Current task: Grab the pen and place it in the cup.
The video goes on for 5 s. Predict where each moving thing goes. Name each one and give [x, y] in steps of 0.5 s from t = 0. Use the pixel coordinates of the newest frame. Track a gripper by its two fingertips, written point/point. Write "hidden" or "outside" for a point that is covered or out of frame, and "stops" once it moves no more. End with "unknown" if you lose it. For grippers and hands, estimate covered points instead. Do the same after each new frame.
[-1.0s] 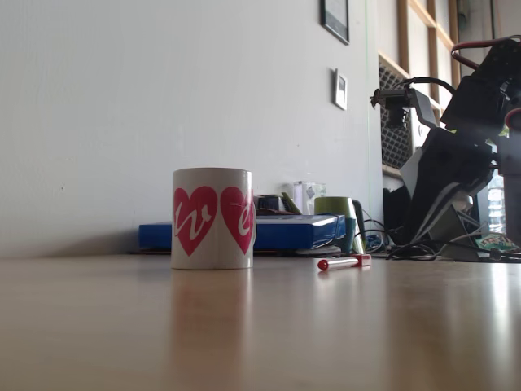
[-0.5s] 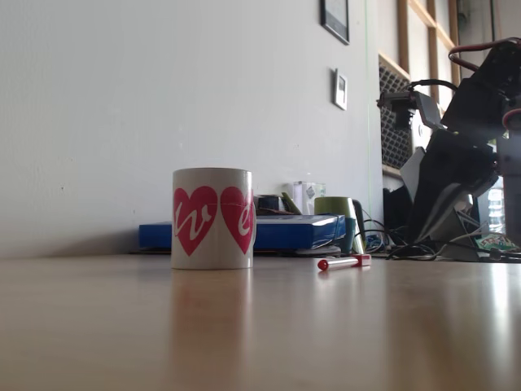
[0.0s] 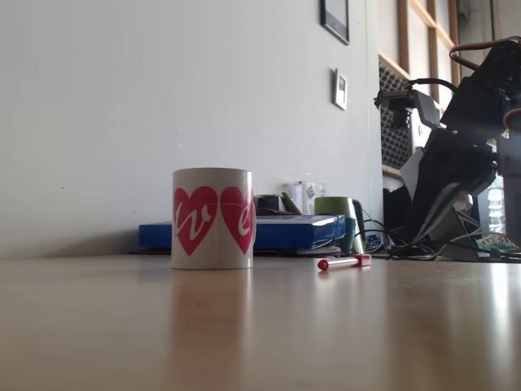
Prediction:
gripper: [389, 234]/[389, 234] [389, 234]/[389, 234] [389, 234]/[389, 234] [386, 223]/[386, 223] [336, 209]/[336, 209] [338, 207]/[336, 200] [355, 243]/[344, 235] [334, 262]/[322, 252] [327, 277]/[315, 269] [327, 283]/[315, 275] [341, 287]/[327, 281]

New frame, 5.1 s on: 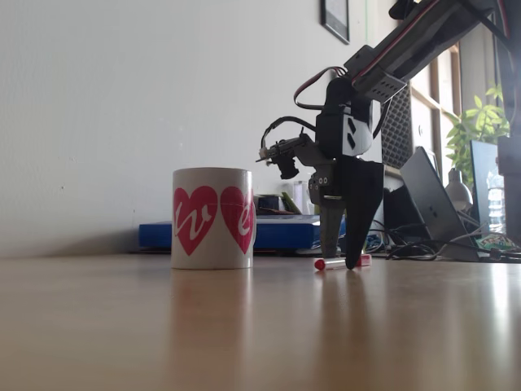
red and white marker pen: [344, 262] [372, 261] [368, 230] [333, 108] [288, 69] [243, 100] [222, 116] [209, 127] [207, 143] [205, 186] [203, 206]
gripper: [341, 288]/[327, 282] [344, 286]/[341, 284] [334, 248]/[331, 246] [299, 100]/[299, 99] [263, 42]/[267, 44] [229, 79]/[233, 80] [206, 84]/[210, 85] [202, 106]/[206, 108] [202, 112]/[206, 115] [202, 114]/[218, 122] [202, 114]/[218, 122]

